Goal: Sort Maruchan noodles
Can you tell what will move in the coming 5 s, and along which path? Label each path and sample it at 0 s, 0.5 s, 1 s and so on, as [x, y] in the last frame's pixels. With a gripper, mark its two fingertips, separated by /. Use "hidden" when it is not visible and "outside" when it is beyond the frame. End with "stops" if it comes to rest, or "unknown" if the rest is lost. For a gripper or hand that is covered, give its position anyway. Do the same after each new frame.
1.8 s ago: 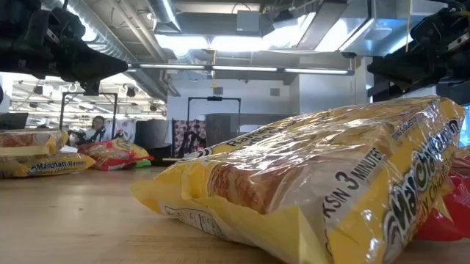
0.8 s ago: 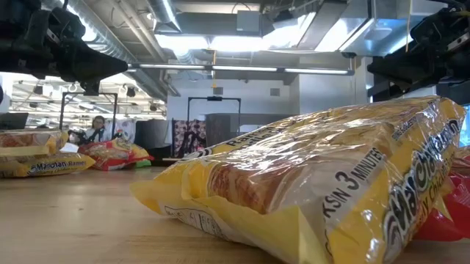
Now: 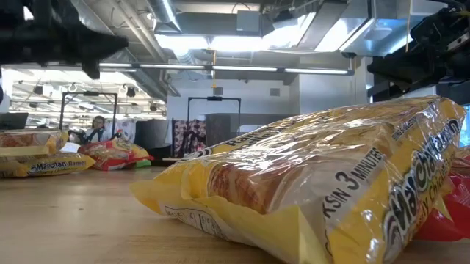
yellow Maruchan ramen packet: [316, 180] [316, 180] [316, 180] [316, 180] [316, 180] [316, 180] [316, 178] [319, 169] [324, 154] [333, 118] [343, 82]
robot's left gripper: [129, 41]/[129, 40] [127, 15]/[127, 14] outside outside outside outside [113, 235]/[101, 235] [247, 218]/[246, 219] [278, 190]/[278, 190] [267, 202]/[266, 202] [219, 156]/[217, 155]
robot's right gripper: [373, 65]/[373, 66] [365, 51]/[364, 52] [348, 44]/[347, 45] [331, 6]/[330, 7] outside outside/[343, 75] [339, 56]/[348, 128] [335, 83]/[351, 149] [301, 104]/[322, 166] [315, 95]/[325, 148] [315, 77]/[318, 109]

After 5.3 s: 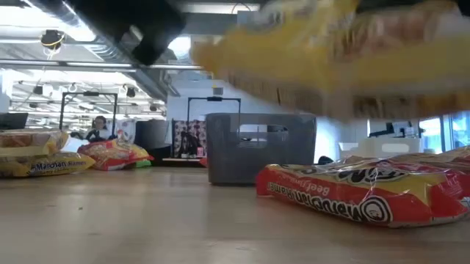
yellow Maruchan ramen packet: [349, 60] [353, 52] [357, 43] [349, 37] [323, 36] [309, 33] [284, 34] [250, 70] [250, 84] [254, 105] [254, 130]
robot's left gripper: [185, 9]/[182, 2] outside [305, 13]/outside [302, 34]/outside [291, 60]/[303, 16] [296, 47]/[301, 26] [268, 37]/[270, 21] [237, 71]/[237, 66] [241, 88]/[240, 85] [242, 113]/[240, 111] [246, 131]/[245, 130]
robot's right gripper: [368, 9]/[360, 44] outside [421, 14]/[402, 34] [350, 22]/[345, 37] [325, 18]/[322, 32] [316, 9]/[312, 27] outside [372, 86]/[363, 86] [370, 106]/[363, 106] stops

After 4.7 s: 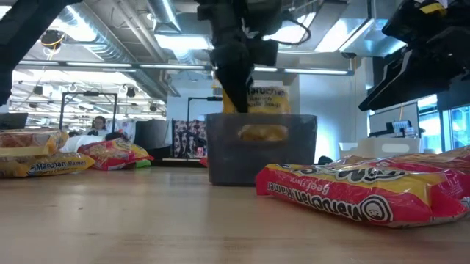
yellow Maruchan ramen packet: [255, 114] [254, 137] [254, 144] stops
robot's left gripper: [245, 119]/[244, 117] [245, 136]/[244, 135] [245, 140]/[243, 140] [246, 138]/[244, 138] [244, 132]/[243, 133] [246, 120]/[245, 121] [254, 87]/[256, 83] [298, 57]/[314, 30] outside outside outside
robot's right gripper: [369, 105]/[363, 106] [370, 105]/[363, 106] [370, 105]/[363, 107] [371, 106]/[364, 107] [371, 106]/[364, 107] [372, 106]/[364, 108] [387, 87]/[371, 95] outside/[422, 61] outside outside outside

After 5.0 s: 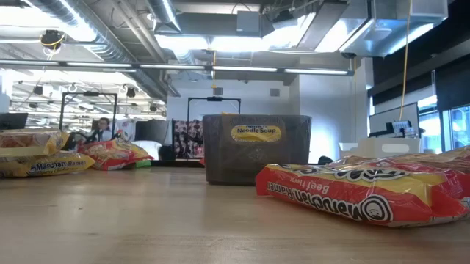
yellow Maruchan ramen packet: hidden hidden hidden hidden hidden [389, 62] [371, 117] [380, 125] [380, 125] [381, 125] [383, 127]
robot's left gripper: outside outside outside outside outside outside outside [261, 48]/outside [273, 140]/[313, 122] [288, 131]/[326, 118] [309, 130]/[346, 120]
robot's right gripper: outside outside outside outside outside outside [374, 117]/[351, 111] outside outside/[457, 104] [438, 100]/[420, 144] [422, 117]/[417, 160]

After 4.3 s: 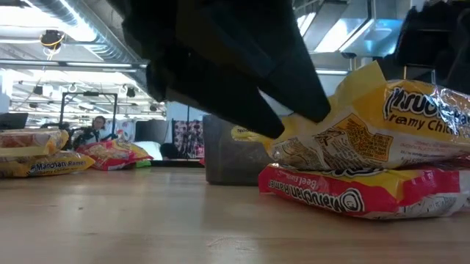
yellow Maruchan ramen packet: [380, 125] [383, 126] [385, 128] [408, 114] [400, 81] [345, 78] [314, 89] [302, 77] [296, 65] [279, 42] [253, 61]
robot's left gripper: [284, 129]/[324, 113] [301, 131]/[338, 121] [313, 138]/[349, 129] [354, 101]/[399, 80] [311, 13]/outside [316, 3]/outside [294, 58]/[311, 27] [290, 81]/[305, 57] [293, 87]/[300, 75] [272, 41]/[275, 30] [250, 75]/[250, 73]
robot's right gripper: [447, 104]/[424, 144] [420, 95]/[412, 142] [413, 91]/[406, 144] [405, 56]/[393, 109] [417, 49]/[399, 73] [354, 56]/[342, 64] [313, 76]/[308, 82] [305, 68]/[300, 75] [299, 53]/[293, 64] outside/[347, 21] [375, 53]/[353, 69]

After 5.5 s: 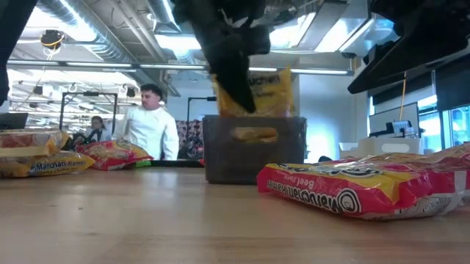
yellow Maruchan ramen packet: [254, 105] [256, 125] [257, 145] [253, 146] stops
yellow Maruchan ramen packet: [26, 143] [26, 143] [26, 143] [26, 143] [26, 143] [26, 143] [26, 143] [26, 143] [41, 149] [52, 153] [57, 155]
yellow Maruchan ramen packet: [43, 164] [43, 164] [43, 164] [43, 164] [43, 164] [43, 164] [43, 164] [43, 164] [76, 167] [102, 169] [120, 169]
robot's left gripper: [252, 115]/[252, 113] [251, 137]/[251, 137] [250, 140]/[250, 141] [253, 123]/[255, 127] [242, 65]/[247, 63] [91, 79]/[103, 77] [72, 114]/[83, 117] [33, 100]/[35, 109] [28, 125]/[28, 134] [119, 117]/[124, 112] [52, 130]/[59, 132]
robot's right gripper: [372, 73]/[354, 86] [370, 72]/[353, 86] [370, 72]/[353, 86] [370, 72]/[353, 86] [370, 72]/[353, 86] [361, 76]/[347, 86] [365, 95]/[352, 101] [359, 84]/[347, 92] stops

